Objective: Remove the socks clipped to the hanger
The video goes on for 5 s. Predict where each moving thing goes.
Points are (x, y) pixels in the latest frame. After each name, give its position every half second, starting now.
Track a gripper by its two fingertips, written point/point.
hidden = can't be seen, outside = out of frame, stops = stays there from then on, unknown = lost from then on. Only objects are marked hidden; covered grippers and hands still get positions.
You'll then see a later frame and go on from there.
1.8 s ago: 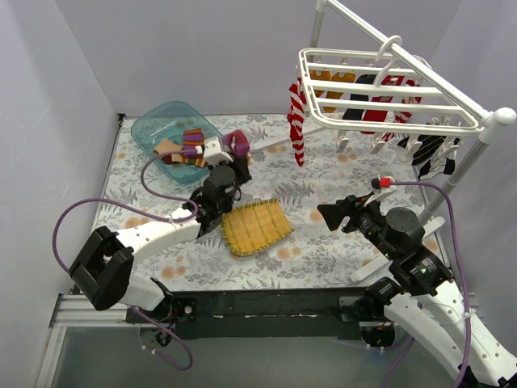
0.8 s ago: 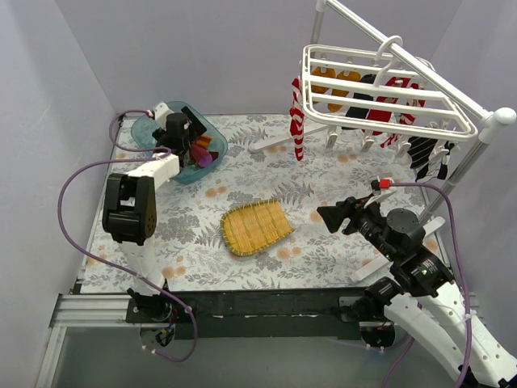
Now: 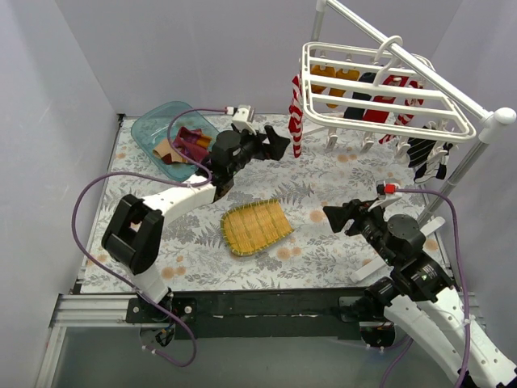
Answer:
red and white striped sock: (296, 124) (296, 126) (300, 131) (319, 152) (332, 163) (336, 173) (334, 174) (333, 175) (332, 176) (332, 178) (332, 182)
red snowflake sock: (296, 105) (296, 106) (295, 100) (294, 114) (290, 142) (293, 151) (293, 148) stops
white clip hanger: (385, 92) (385, 92) (385, 91) (391, 93) (395, 94) (390, 94) (392, 94) stops
robot's left gripper: (265, 135)/(288, 139) (287, 131)/(309, 137) (303, 135)/(305, 135) (325, 160)/(327, 161) (336, 180)/(337, 181) (339, 184)/(340, 186) (335, 182)/(344, 188) (333, 164)/(347, 170) (328, 132)/(345, 137) (326, 125)/(344, 129) (327, 119)/(333, 120)
robot's right gripper: (324, 207)/(342, 204) (323, 210)/(341, 207) (322, 211)/(340, 209) (319, 204)/(339, 201) (317, 201)/(340, 197) (330, 196)/(330, 196) stops

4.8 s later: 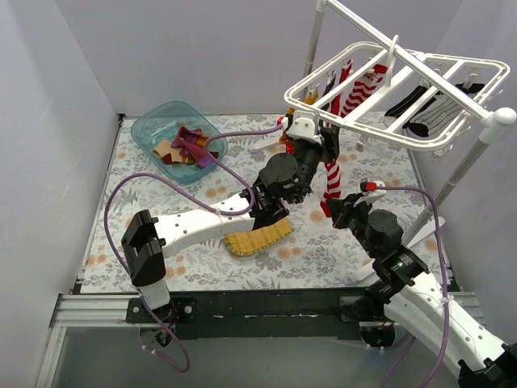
red and white striped sock: (332, 179) (332, 190) (332, 199) (326, 201) (306, 205) (303, 213) (305, 219) (299, 212) (272, 182) (237, 173) (202, 166)
red snowflake sock: (292, 145) (292, 145) (291, 144) (289, 140) (296, 145) (286, 135) (285, 129) (285, 125) (295, 128) (296, 122) (296, 116)
robot's left gripper: (322, 120)/(339, 123) (329, 118)/(334, 119) (322, 138)/(349, 149) (301, 179)/(320, 192) (286, 201)/(305, 217) (295, 212)/(307, 227) (302, 220)/(304, 222) (297, 209)/(299, 210) (264, 181)/(267, 181) (208, 122)/(210, 121) (189, 164)/(191, 161)
robot's right gripper: (328, 200)/(328, 200) (328, 200)/(328, 200) (329, 200)/(329, 200) (321, 205)/(321, 205) (304, 210)/(304, 210) (299, 217)/(299, 217) (299, 216)/(299, 216) (297, 218)/(303, 209) (308, 206)/(322, 199) (311, 207)/(326, 200) (311, 209)/(326, 202)

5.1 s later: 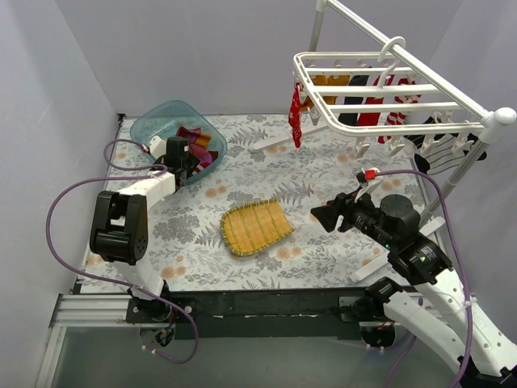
red snowflake sock: (296, 115) (297, 109) (297, 105) (299, 107) (299, 112) (302, 124) (309, 135) (310, 145) (310, 155) (314, 168) (318, 171)
white clip hanger: (389, 93) (388, 93) (386, 92) (382, 92) (379, 92) (381, 93) (388, 94) (387, 94) (387, 94) (393, 94) (393, 95)
robot's left gripper: (184, 172)/(193, 161) (182, 156)/(200, 138) (253, 130)/(275, 131) (285, 121)/(309, 126) (295, 105)/(301, 105) (300, 116)/(302, 116) (313, 134)/(315, 135) (315, 152)/(317, 153) (315, 164)/(317, 165) (320, 182)/(322, 184) (324, 186)/(326, 187)
robot's right gripper: (311, 209)/(326, 202) (311, 209)/(326, 202) (312, 209)/(327, 204) (317, 211)/(333, 206) (321, 214)/(337, 210) (319, 217)/(336, 213) (318, 210)/(336, 206) (317, 204)/(335, 200) (312, 203)/(330, 198) (305, 199)/(325, 193) (316, 193)/(316, 193)

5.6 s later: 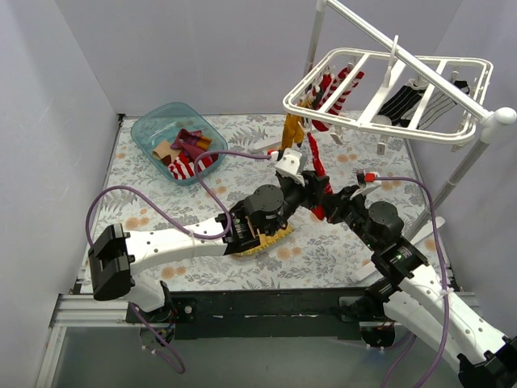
red snowflake sock: (319, 177) (319, 179) (319, 182) (319, 181) (319, 180) (324, 182) stops
white clip hanger: (392, 95) (393, 95) (393, 95) (395, 95) (397, 95) (399, 95) stops
robot's left gripper: (318, 172)/(328, 176) (305, 143)/(318, 145) (306, 128)/(319, 129) (300, 117)/(313, 117) (303, 115)/(305, 115) (304, 115)/(307, 115) (309, 118)/(311, 118) (306, 120)/(314, 119) (309, 122)/(319, 121) (306, 122)/(319, 121) (300, 123)/(318, 121)

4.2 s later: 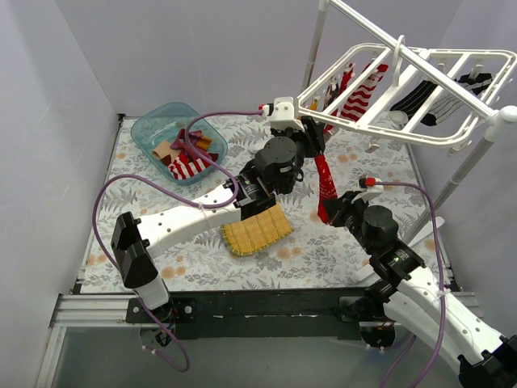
red snowflake sock: (326, 184) (325, 184) (325, 184) (324, 183) (323, 181) (327, 181) (329, 180) (323, 179) (314, 178) (312, 175) (314, 173)
white clip hanger: (404, 95) (403, 95) (402, 95) (401, 96) (400, 97) (400, 97) (400, 96) (395, 97) stops
robot's left gripper: (307, 122)/(321, 121) (303, 122)/(316, 120) (299, 125)/(319, 124) (301, 122)/(312, 121) (302, 118)/(308, 117) (303, 121)/(311, 120) (300, 122)/(313, 120) (302, 123)/(319, 119) (301, 121)/(314, 118) (299, 115)/(304, 114) (299, 116)/(305, 115)

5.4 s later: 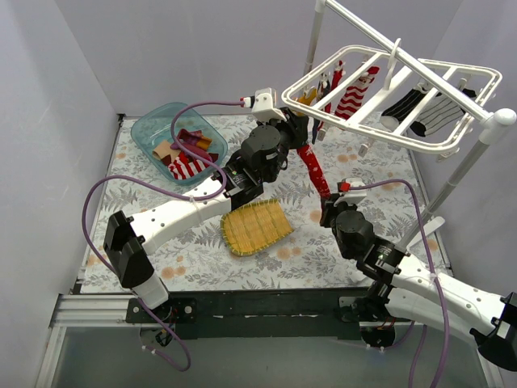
red snowflake sock: (315, 173) (318, 174) (321, 186) (320, 202) (317, 209) (308, 211) (295, 215) (292, 214) (282, 200) (234, 140) (183, 121)
robot's left gripper: (300, 116)/(305, 115) (301, 117)/(306, 116) (301, 120)/(306, 119) (295, 112)/(302, 111) (283, 130)/(308, 130) (273, 161)/(292, 167) (282, 201)/(300, 212) (285, 210)/(300, 220) (275, 197)/(277, 197) (221, 140)/(223, 139) (165, 131)/(167, 129)
robot's right gripper: (324, 198)/(324, 198) (331, 202)/(331, 202) (338, 205)/(338, 205) (342, 208)/(342, 208) (337, 206)/(337, 206) (329, 205)/(329, 205) (311, 206)/(311, 206) (302, 207)/(302, 207) (292, 212)/(310, 202) (303, 211)/(322, 202) (308, 214)/(328, 206)

